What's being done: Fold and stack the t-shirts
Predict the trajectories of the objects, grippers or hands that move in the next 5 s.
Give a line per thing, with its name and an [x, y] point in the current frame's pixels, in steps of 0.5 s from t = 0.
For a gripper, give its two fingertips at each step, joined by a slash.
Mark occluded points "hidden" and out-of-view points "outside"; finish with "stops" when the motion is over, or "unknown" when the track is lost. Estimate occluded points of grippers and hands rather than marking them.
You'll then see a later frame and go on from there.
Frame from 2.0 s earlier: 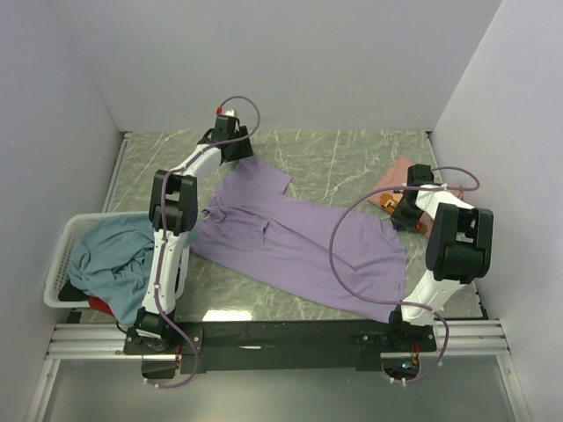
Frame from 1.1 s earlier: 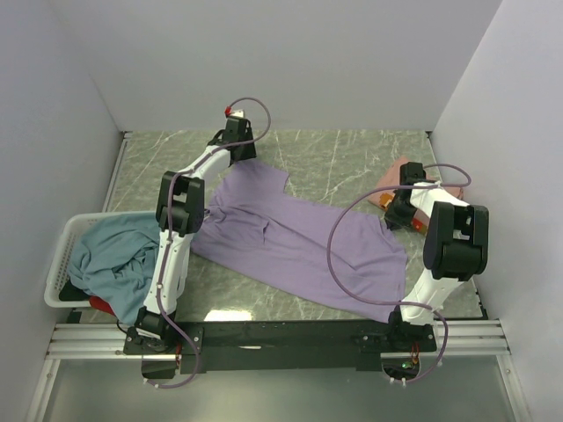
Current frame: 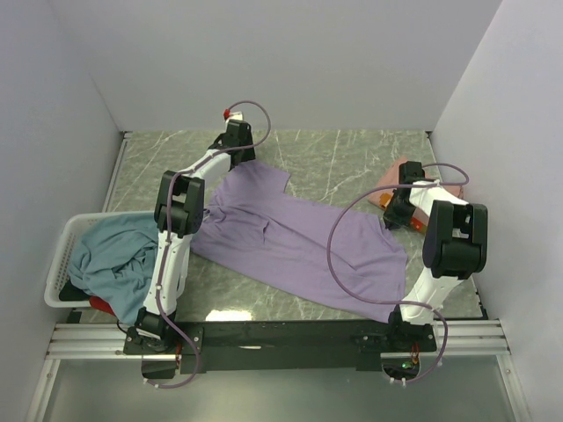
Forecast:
purple t-shirt: [301, 242] [301, 242] [301, 242] [301, 242] [304, 239] [308, 236] [310, 232] [312, 231] [312, 234] [310, 239] [308, 244]
robot's left gripper: [238, 155]/[251, 153] [243, 155]/[250, 154] [248, 156]/[248, 156] [255, 157]/[255, 157] [254, 146]/[254, 146] [254, 136]/[254, 136] [264, 117]/[264, 117] [258, 127]/[258, 127] [242, 144]/[242, 144] [226, 173]/[226, 173] [219, 189]/[219, 189]
robot's right gripper: [387, 228]/[388, 228] [386, 228]/[387, 228] [385, 228]/[386, 228] [385, 229]/[386, 229] [396, 220]/[396, 220] [410, 205]/[411, 205] [418, 198]/[419, 199] [417, 201]/[418, 201] [415, 218]/[415, 219] [418, 233]/[418, 234] [417, 248]/[417, 248]

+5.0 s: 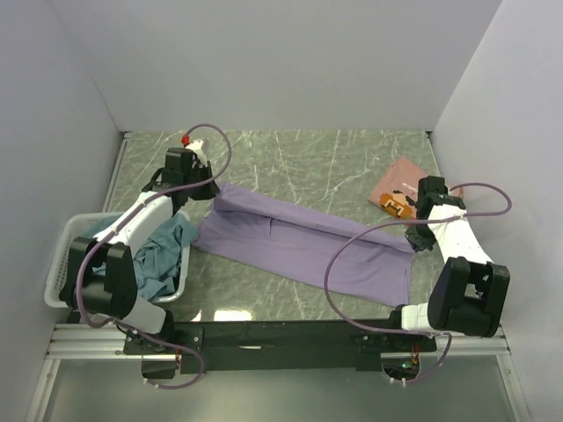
robot's left gripper: [219, 190]/[219, 190] [214, 204]/[214, 204] [213, 210]/[213, 210] [207, 213]/[215, 212] [223, 185]/[234, 181] [235, 189]/[243, 184] [234, 191]/[242, 185] [236, 182]/[246, 177] [232, 182]/[243, 176] [230, 206]/[241, 200] [237, 186]/[248, 181]
robot's right gripper: [416, 249]/[417, 250] [410, 256]/[417, 261] [404, 245]/[416, 254] [398, 239]/[409, 247] [407, 236]/[416, 244] [406, 242]/[411, 247] [412, 245]/[415, 247] [412, 236]/[419, 242] [374, 224]/[381, 229] [357, 244]/[363, 249] [362, 242]/[369, 246]

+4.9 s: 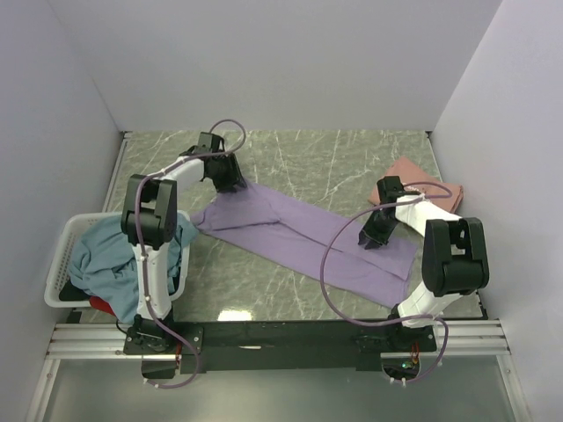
robot's left gripper: [235, 190]/[246, 185] [241, 176]/[253, 172] [271, 186]/[280, 186] [265, 188]/[272, 188] [265, 191]/[272, 192] [265, 195]/[271, 195] [268, 197]/[271, 197] [268, 199]/[269, 200] [266, 203]/[266, 203] [265, 220]/[265, 220] [263, 228]/[270, 227]
robot's right gripper: [360, 243]/[366, 247] [364, 233]/[370, 237] [362, 228]/[369, 232] [362, 229]/[369, 233] [362, 230]/[368, 234] [362, 230]/[368, 234] [362, 232]/[368, 236] [362, 234]/[368, 238] [361, 234]/[368, 238] [361, 239]/[367, 242] [361, 239]/[367, 243]

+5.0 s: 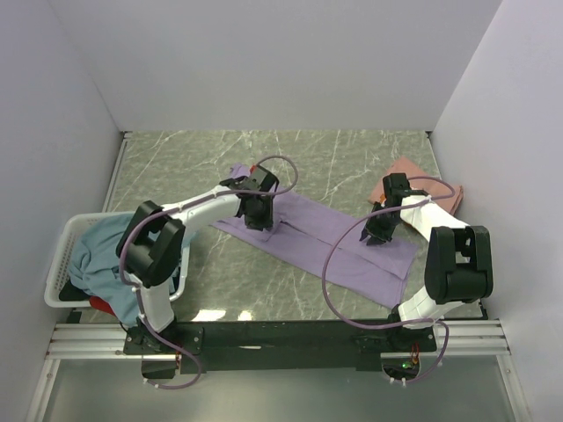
robot's left gripper: [263, 228]/[270, 228] [245, 213]/[255, 210] [222, 202]/[230, 198] [226, 205]/[233, 201] [227, 204]/[234, 200] [227, 206]/[234, 202] [227, 207]/[234, 203] [227, 207]/[234, 203] [223, 195]/[235, 190] [220, 217]/[233, 211] [231, 205]/[242, 199]
robot's right gripper: [361, 239]/[367, 243] [349, 228]/[355, 231] [289, 226]/[296, 226] [262, 235]/[269, 234] [262, 239]/[271, 239] [264, 240]/[268, 240] [269, 241]/[272, 241] [271, 244]/[273, 244] [270, 232]/[277, 231] [311, 226]/[318, 227] [328, 241]/[334, 242]

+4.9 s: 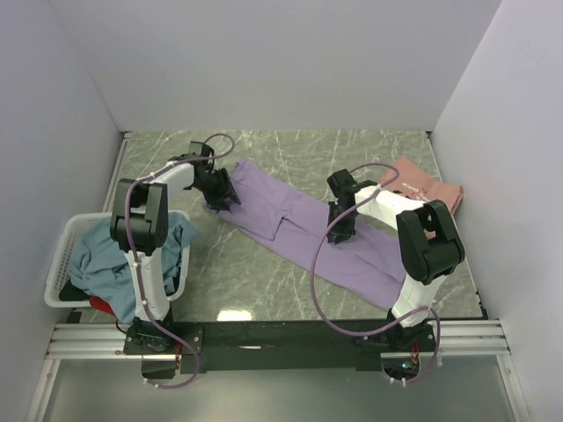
purple t-shirt: [312, 236] [308, 231] [304, 229] [305, 229] [304, 230] [290, 231] [286, 228] [282, 225] stops
robot's left gripper: [229, 209]/[240, 203] [238, 174]/[249, 169] [236, 169]/[247, 163] [268, 194]/[279, 189] [268, 195]/[278, 189] [266, 187]/[276, 183] [263, 178]/[275, 174] [245, 212]/[261, 210] [231, 282]/[250, 280] [234, 302]/[253, 300] [241, 309]/[254, 307]
robot's right gripper: [329, 241]/[335, 242] [317, 247]/[324, 248] [314, 235]/[321, 236] [335, 272]/[342, 273] [323, 276]/[330, 277] [291, 283]/[298, 284] [284, 277]/[293, 277] [318, 300]/[329, 300] [316, 306]/[327, 305] [321, 308]/[324, 308] [321, 309]/[323, 309]

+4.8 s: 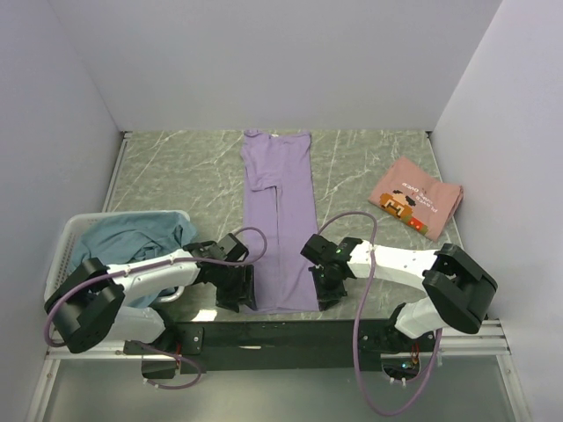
purple t-shirt: [280, 223] [280, 223] [280, 223] [280, 220] [280, 210] [281, 200] [280, 194] [280, 189] stops
robot's left gripper: [239, 309]/[255, 307] [244, 309]/[249, 308] [245, 308]/[245, 308] [246, 297]/[246, 297] [251, 277]/[251, 277] [250, 245]/[250, 245] [247, 212]/[247, 212] [245, 195]/[245, 195] [235, 190]/[253, 183] [242, 208]/[258, 202] [254, 223]/[270, 218]
robot's right gripper: [321, 309]/[323, 309] [321, 309]/[323, 309] [324, 310]/[324, 310] [325, 302]/[325, 302] [324, 270]/[324, 270] [321, 236]/[321, 236] [315, 196]/[315, 196] [312, 183]/[312, 183] [305, 178]/[319, 179] [306, 197]/[316, 198] [309, 228]/[317, 229]

